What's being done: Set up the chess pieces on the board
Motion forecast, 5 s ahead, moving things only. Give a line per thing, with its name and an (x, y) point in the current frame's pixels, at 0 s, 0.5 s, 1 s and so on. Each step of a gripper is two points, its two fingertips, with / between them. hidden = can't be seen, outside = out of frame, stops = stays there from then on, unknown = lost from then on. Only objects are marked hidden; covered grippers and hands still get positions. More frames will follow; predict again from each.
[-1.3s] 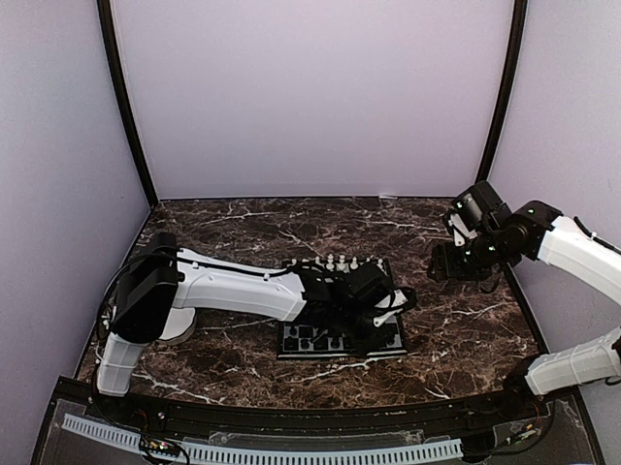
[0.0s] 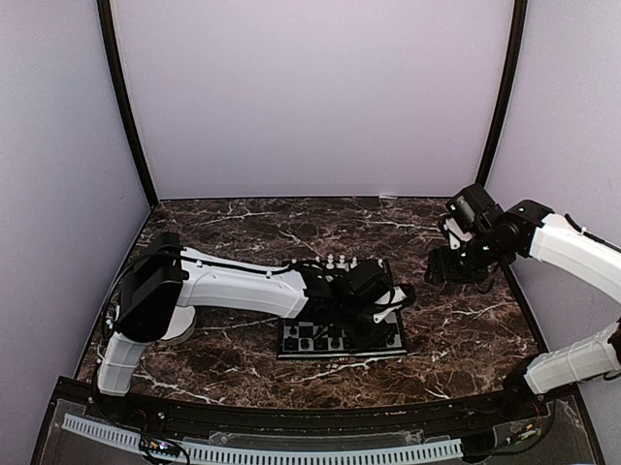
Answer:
left gripper: (367, 346)/(376, 343) (364, 345)/(373, 341) (357, 340)/(365, 337) (354, 338)/(362, 335) (356, 338)/(364, 335) (358, 338)/(366, 335) (357, 339)/(364, 336) (355, 340)/(363, 337) (354, 340)/(362, 337) (352, 337)/(360, 334) (334, 292)/(343, 288)
right gripper: (427, 282)/(430, 272) (425, 282)/(428, 272) (422, 280)/(425, 271) (420, 278)/(423, 269) (419, 277)/(422, 268) (421, 279)/(424, 269) (421, 280)/(424, 270) (420, 281)/(423, 271) (419, 282)/(422, 272) (418, 279)/(421, 270) (416, 237)/(416, 227)

